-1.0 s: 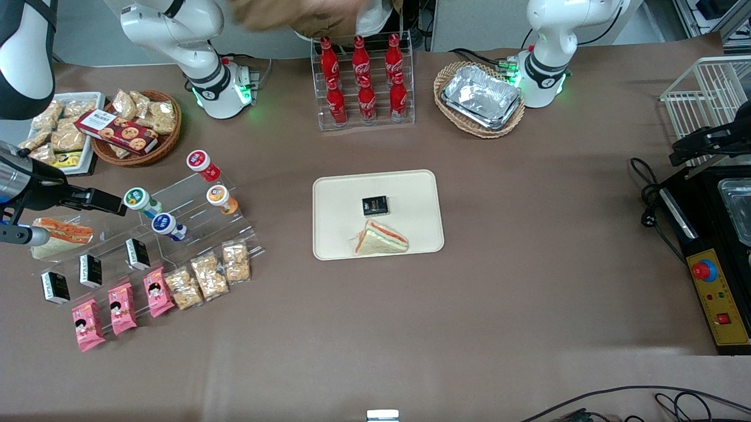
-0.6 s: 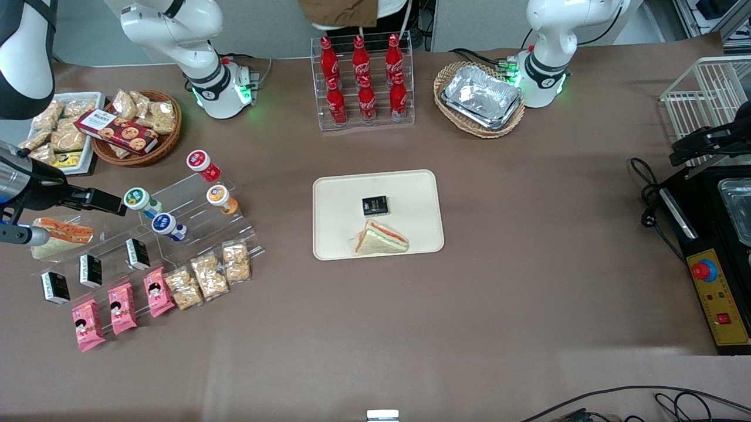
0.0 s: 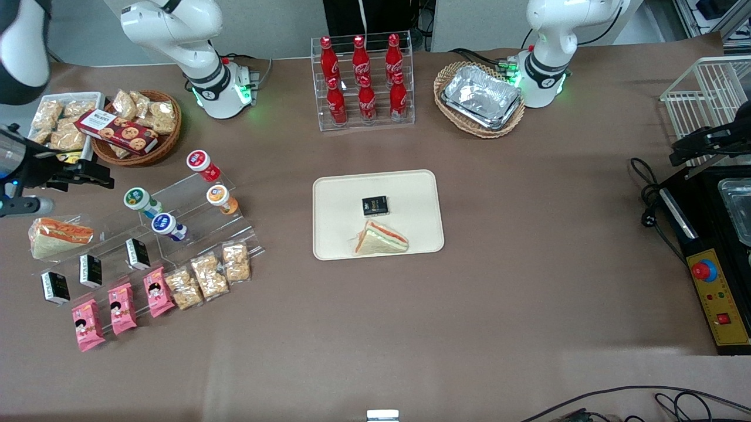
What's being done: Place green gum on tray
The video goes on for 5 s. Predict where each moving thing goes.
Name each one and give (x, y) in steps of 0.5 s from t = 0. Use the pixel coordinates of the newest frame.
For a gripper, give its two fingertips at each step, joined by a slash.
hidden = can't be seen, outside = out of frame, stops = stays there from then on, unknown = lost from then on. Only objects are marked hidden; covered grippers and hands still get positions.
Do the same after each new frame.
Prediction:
green-lidded gum bottle: (142, 202) (142, 202) (142, 202) (142, 202) (136, 200) (114, 190) (107, 159) (211, 151) hidden hidden (334, 205)
gripper: (72, 188)/(113, 185) (96, 195)/(131, 185) (121, 204)/(154, 194) (133, 208)/(154, 202) (133, 209)/(153, 203) (104, 192)/(125, 185) (91, 158)/(115, 152) (209, 146)/(234, 144) (301, 180)/(323, 179) (319, 201)/(337, 200) (326, 204)/(344, 203)

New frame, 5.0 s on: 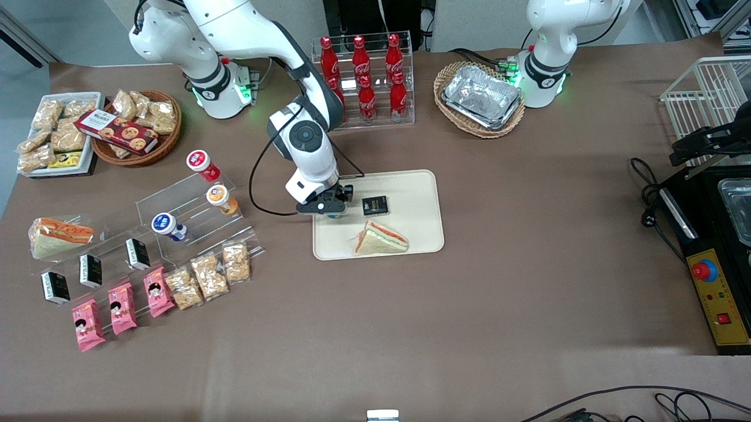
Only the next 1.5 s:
gripper: (326, 204)/(344, 203) (322, 203)/(349, 202) (254, 208)/(286, 204) (167, 192)/(202, 189)

